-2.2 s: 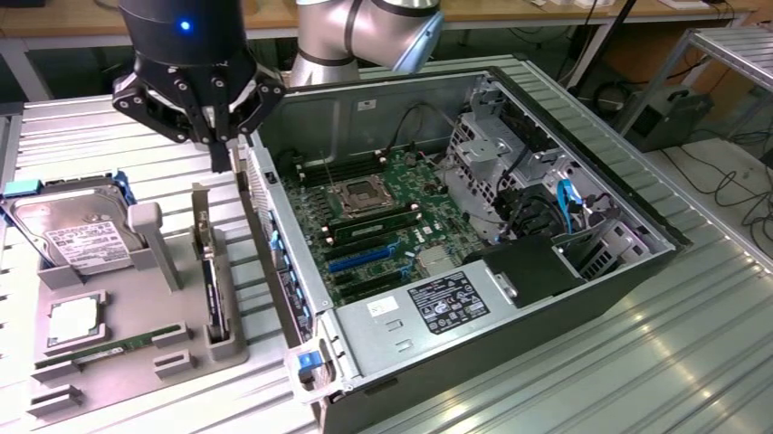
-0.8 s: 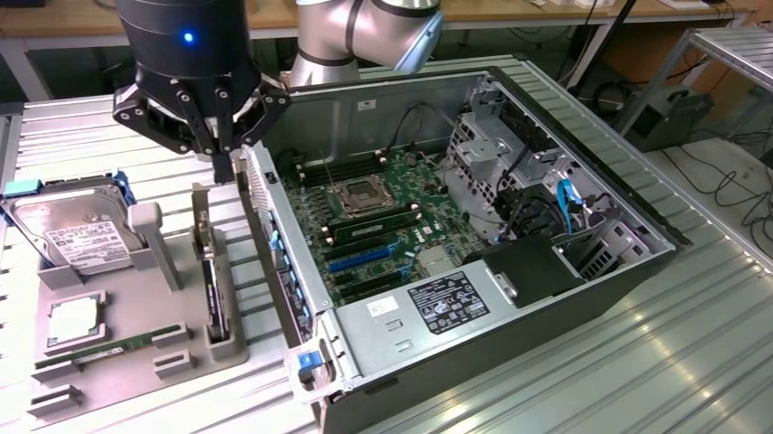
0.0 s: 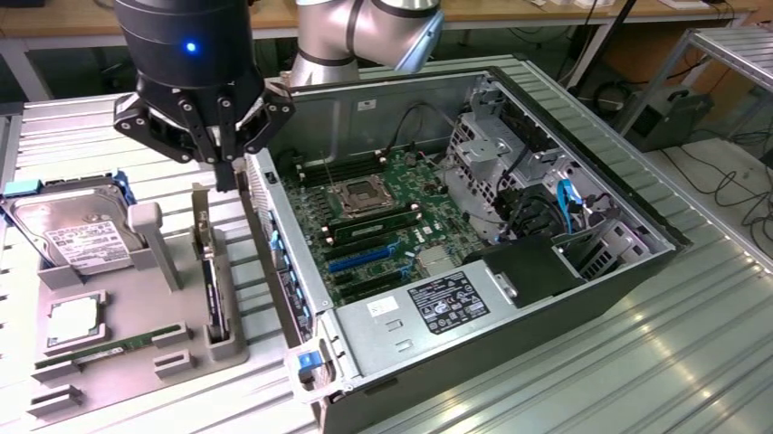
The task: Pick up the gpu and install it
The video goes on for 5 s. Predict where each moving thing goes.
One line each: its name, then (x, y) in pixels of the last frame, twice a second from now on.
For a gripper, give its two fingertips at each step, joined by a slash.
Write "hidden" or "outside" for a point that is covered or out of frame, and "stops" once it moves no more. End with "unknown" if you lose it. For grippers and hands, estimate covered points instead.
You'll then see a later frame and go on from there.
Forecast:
black two-finger gripper: (222, 190)/(231, 189) (224, 196)/(232, 195) (224, 200)/(234, 199) (225, 203)/(234, 202) (226, 205)/(234, 204) (226, 205)/(234, 204) (226, 205)/(234, 204) (220, 206)/(241, 202) (214, 208)/(246, 202) (211, 211)/(244, 205) (204, 221)/(236, 215)

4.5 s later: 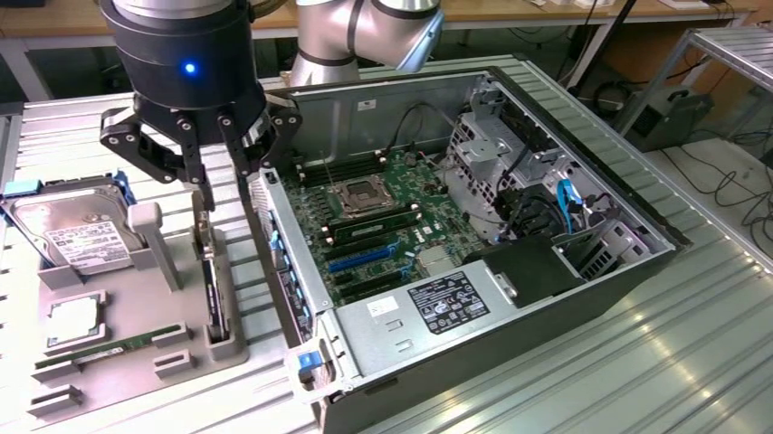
black two-finger gripper: (211, 211)/(244, 205) (204, 221)/(236, 215) (199, 230)/(231, 224) (197, 238)/(227, 232) (195, 246)/(224, 240) (193, 254)/(221, 249) (192, 258)/(220, 253) (193, 259)/(220, 254) stops

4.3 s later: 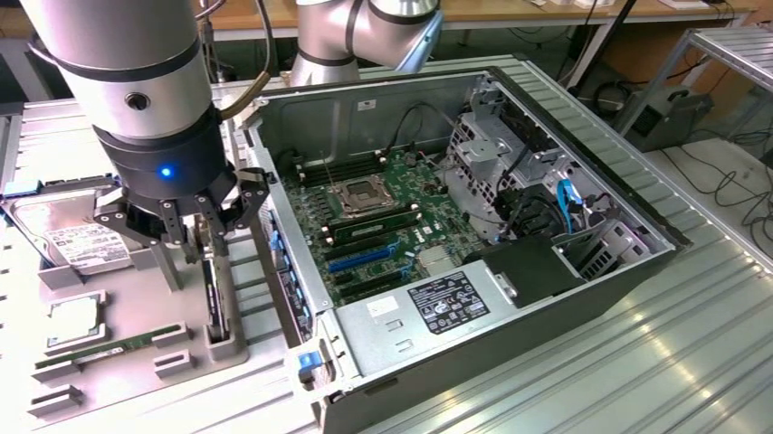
black two-finger gripper: (193, 262)/(220, 256) (193, 264)/(220, 258) (193, 266)/(220, 260) (193, 268)/(221, 262) (193, 270)/(221, 264) (194, 272)/(222, 266) stops

